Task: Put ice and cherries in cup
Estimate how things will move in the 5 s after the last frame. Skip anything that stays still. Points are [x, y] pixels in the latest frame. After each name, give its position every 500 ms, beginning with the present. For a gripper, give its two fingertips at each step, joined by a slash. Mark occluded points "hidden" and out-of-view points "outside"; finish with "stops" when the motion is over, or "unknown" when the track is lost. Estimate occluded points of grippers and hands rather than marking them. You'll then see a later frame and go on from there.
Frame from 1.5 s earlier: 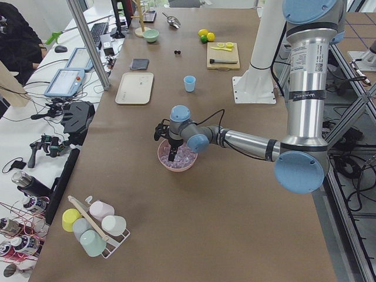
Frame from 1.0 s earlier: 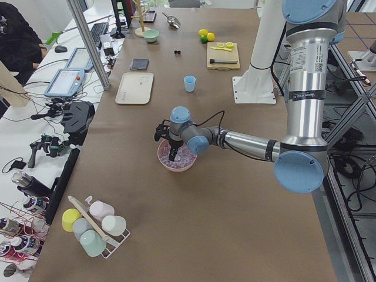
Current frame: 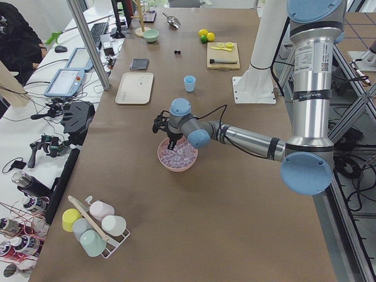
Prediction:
clear ice cube: [170, 149] [172, 118] [173, 88] [179, 75] [185, 76] [188, 79] hidden hidden hidden hidden hidden
robot's left gripper: [172, 149]/[173, 145] [163, 123]/[164, 120] [164, 83]/[165, 80] [179, 74]/[179, 71] [185, 77]/[185, 75] [188, 79]/[188, 74] [180, 79]/[183, 69] [165, 82]/[167, 72] [160, 83]/[162, 73] [158, 89]/[160, 78] [155, 89]/[156, 78]
robot's right gripper: [190, 0]/outside [191, 0]/outside [191, 0]/outside [191, 0]/outside [191, 0]/outside [191, 1]/outside [185, 5]/[184, 2] [179, 21]/[177, 17] [177, 30]/[175, 25] [174, 44]/[172, 38] [177, 53]/[176, 47]

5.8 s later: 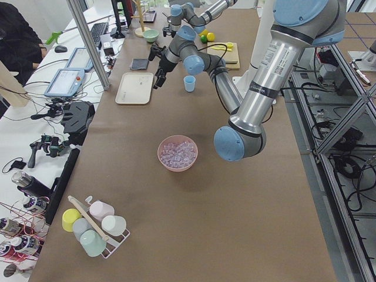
pair of dark cherries: hidden hidden hidden hidden hidden [189, 74] [189, 78] [189, 81] stops
robot's left gripper: [154, 89]/[156, 77] [154, 89]/[156, 77] [151, 93]/[153, 82] [146, 113]/[149, 101] [145, 129]/[147, 115] [144, 135]/[146, 121] [144, 137]/[146, 123] [146, 142]/[149, 127] [145, 179]/[152, 159] [158, 210]/[163, 186] [163, 216]/[169, 193]
robot's right gripper: [177, 54]/[176, 50] [176, 53]/[175, 52] [173, 48]/[173, 48] [175, 54]/[175, 54] [183, 65]/[182, 65] [190, 73]/[189, 73] [190, 74]/[189, 74] [189, 66]/[186, 61] [181, 39]/[180, 32] [181, 12]/[179, 7] outside

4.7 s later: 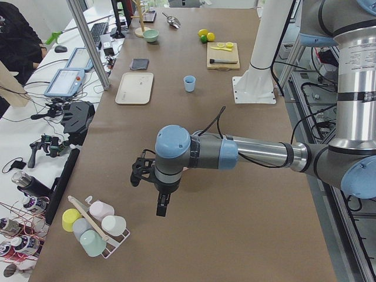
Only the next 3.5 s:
robot's right gripper: [184, 7]/[182, 2] outside outside outside [193, 3]/outside [192, 5]/[192, 1] stops

